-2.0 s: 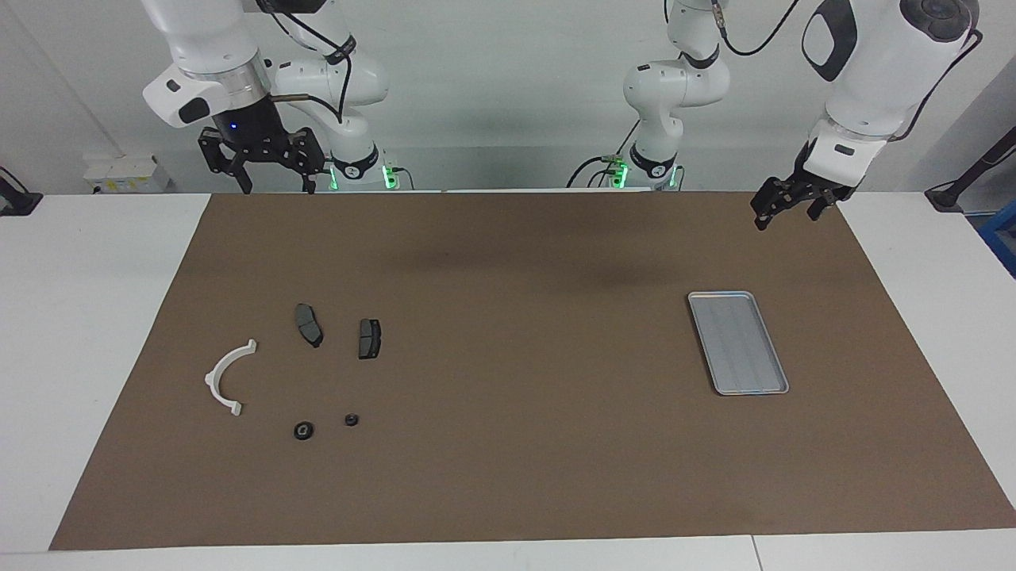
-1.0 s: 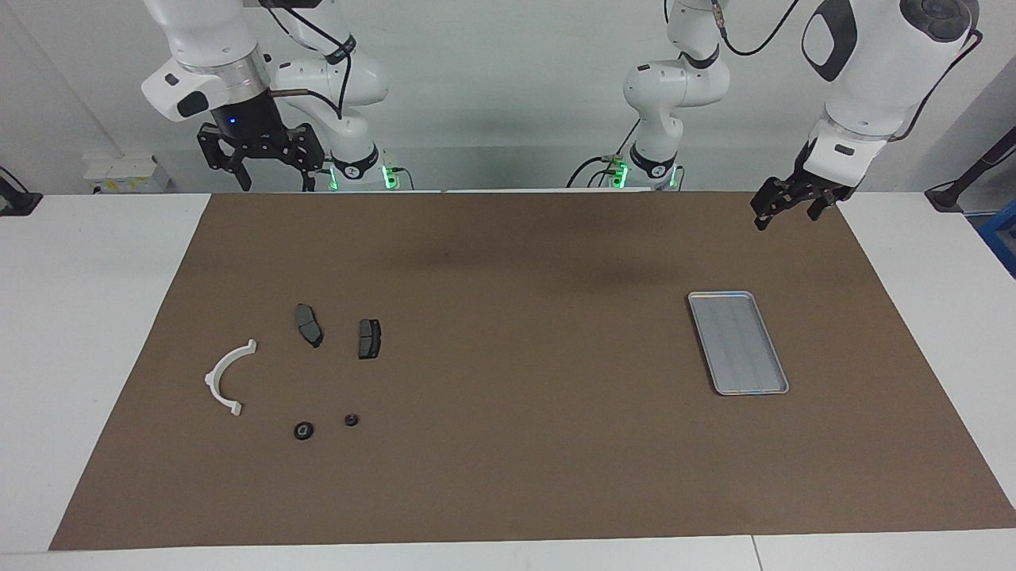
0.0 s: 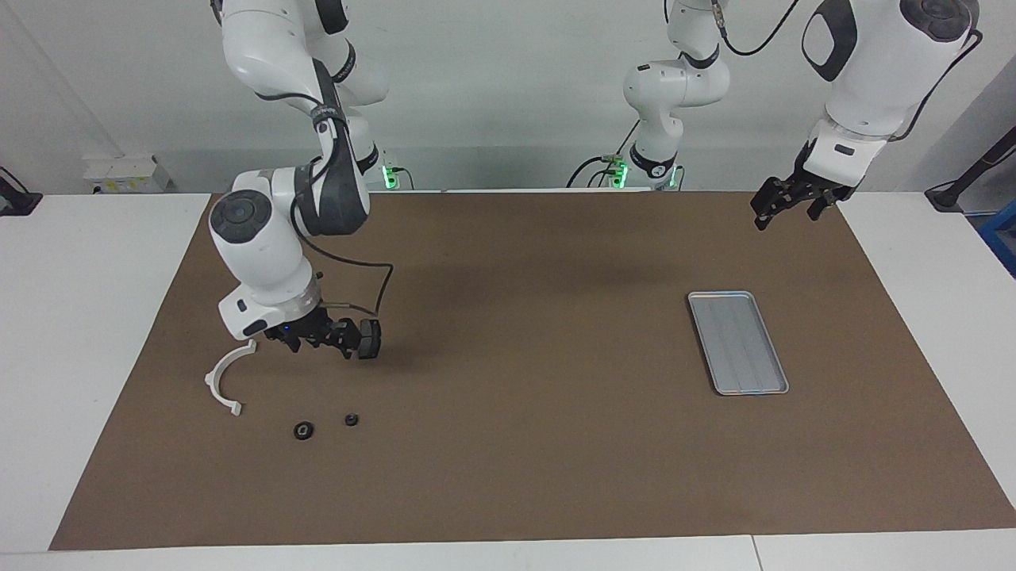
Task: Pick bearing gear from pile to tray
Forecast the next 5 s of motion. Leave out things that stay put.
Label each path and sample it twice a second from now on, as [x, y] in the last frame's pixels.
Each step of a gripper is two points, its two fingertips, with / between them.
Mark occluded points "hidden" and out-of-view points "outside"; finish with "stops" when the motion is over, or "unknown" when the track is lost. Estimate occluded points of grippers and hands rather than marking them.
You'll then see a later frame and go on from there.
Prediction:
small black bearing gear: [351, 420] [351, 420] [351, 420] [351, 420] [351, 420] [351, 420] [351, 420] [383, 348] [507, 306] [570, 309] [571, 333]
robot's right gripper: [298, 349]/[346, 355] [313, 402]/[358, 413] [323, 420]/[367, 432] [329, 415]/[368, 430] [333, 416]/[367, 428] [342, 421]/[359, 427] [344, 421]/[355, 425] [370, 346]/[382, 350] [522, 278]/[533, 284] [573, 319]/[582, 325] [568, 342]/[576, 348]

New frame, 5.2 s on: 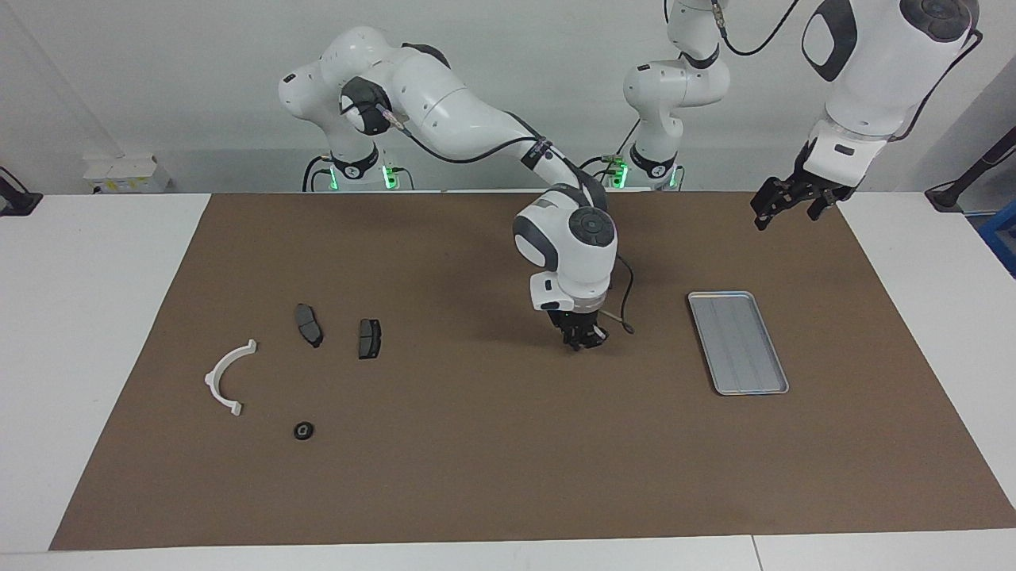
small black bearing gear: [571, 341] [571, 341] [571, 341] [571, 341] [571, 341] [571, 341] [571, 341] [571, 341] [571, 341] [586, 338] [655, 322]
robot's left gripper: [764, 226]/[812, 215] [764, 226]/[812, 215] [764, 226]/[812, 215] [748, 231]/[796, 221] [619, 306]/[660, 290] [575, 350]/[610, 332] [562, 350]/[591, 335] [565, 350]/[586, 339] [563, 349]/[583, 339] [571, 345]/[579, 340] [665, 315]/[675, 311]
robot's right gripper: [568, 342]/[576, 349] [526, 329]/[558, 354] [361, 356]/[409, 372] [280, 405]/[328, 413] [280, 421]/[327, 426] [280, 432]/[326, 436] [285, 434]/[329, 438] [286, 430]/[328, 433] [287, 424]/[321, 427] [289, 425]/[319, 428] [291, 428]/[311, 429]

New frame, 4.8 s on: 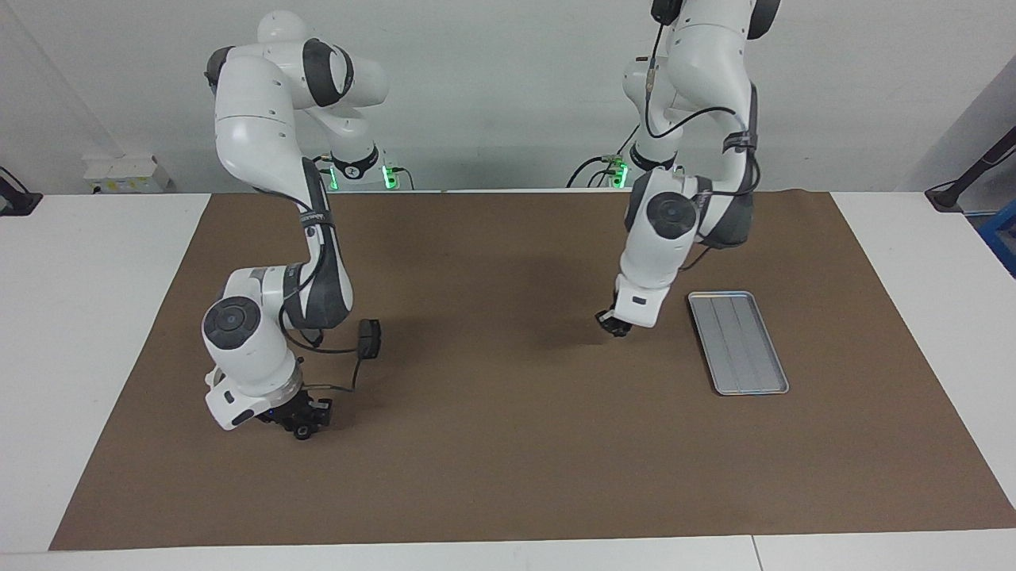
small black bearing gear: [616, 332] [726, 304] [732, 309] stops
large black bearing gear: [302, 431] [297, 433] [297, 419] [439, 330] [541, 326] [562, 340] [563, 348] stops
robot's left gripper: [617, 334]/[626, 329] [726, 302]/[736, 301] [732, 311]/[742, 311] [725, 312]/[736, 311] [715, 313]/[749, 309] [711, 320]/[748, 313] [700, 321]/[737, 313] [665, 325]/[702, 315] [584, 345]/[619, 328] [562, 361]/[595, 344] [552, 355]/[584, 340]
robot's right gripper: [290, 427]/[314, 429] [289, 429]/[307, 431] [290, 414]/[308, 415] [420, 322]/[439, 327] [549, 317]/[563, 326] [555, 338]/[569, 346] [549, 335]/[580, 352] [519, 339]/[557, 361] [480, 355]/[520, 376] [433, 368]/[478, 385] [377, 369]/[426, 380]

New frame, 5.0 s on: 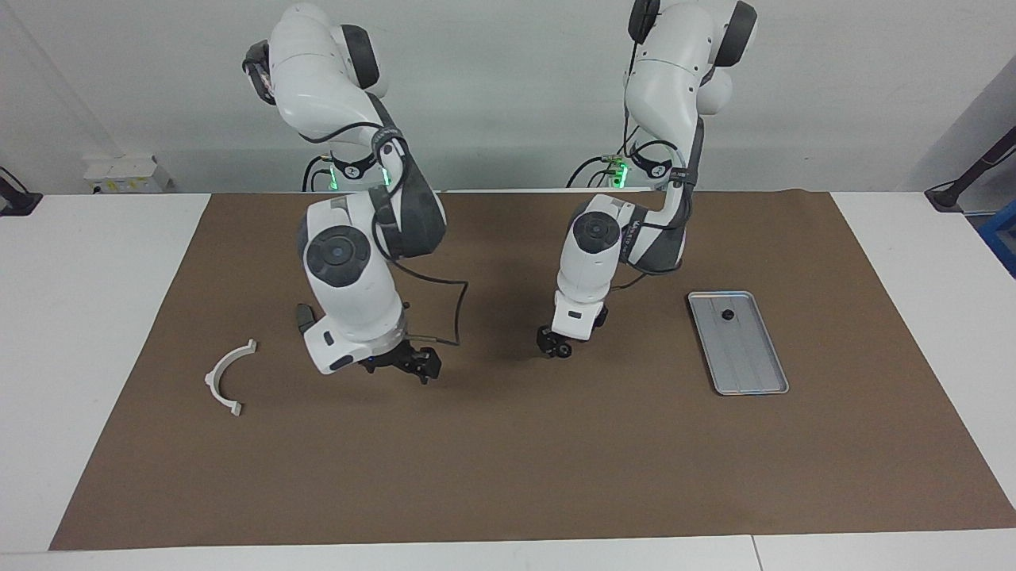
large black bearing gear: [564, 349] [566, 349] [615, 348] [662, 347] [750, 346] [738, 349] stops
robot's left gripper: [553, 355]/[584, 340] [560, 354]/[577, 345] [588, 353]/[601, 346] [719, 349]/[734, 345] [742, 349]/[756, 346] [732, 350]/[748, 347] [741, 330]/[782, 321] [746, 312]/[787, 303] [768, 235]/[813, 225] [761, 229]/[806, 220] [758, 233]/[804, 224]
robot's right gripper: [373, 369]/[422, 379] [292, 328]/[346, 329] [242, 236]/[300, 237] [235, 210]/[293, 211] stops

